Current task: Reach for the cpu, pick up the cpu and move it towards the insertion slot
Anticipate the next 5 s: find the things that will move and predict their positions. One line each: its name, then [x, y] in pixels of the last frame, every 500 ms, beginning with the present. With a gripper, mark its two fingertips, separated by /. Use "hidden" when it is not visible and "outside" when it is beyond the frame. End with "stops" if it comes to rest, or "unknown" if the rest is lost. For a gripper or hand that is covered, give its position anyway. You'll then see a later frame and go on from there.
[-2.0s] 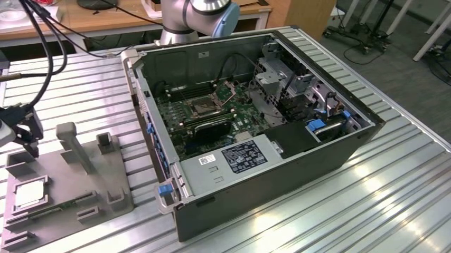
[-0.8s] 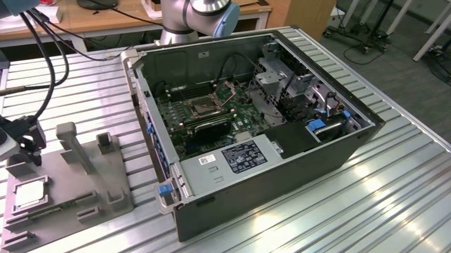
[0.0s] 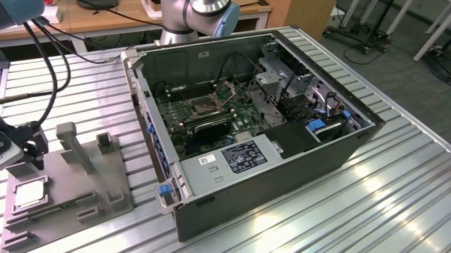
gripper: [42, 166]/[1, 179] [43, 169]/[2, 181] [43, 171]/[2, 184] [43, 172]/[3, 185] [45, 175]/[5, 187] [46, 177]/[7, 190] [48, 179]/[9, 192] [48, 181]/[10, 193] stops

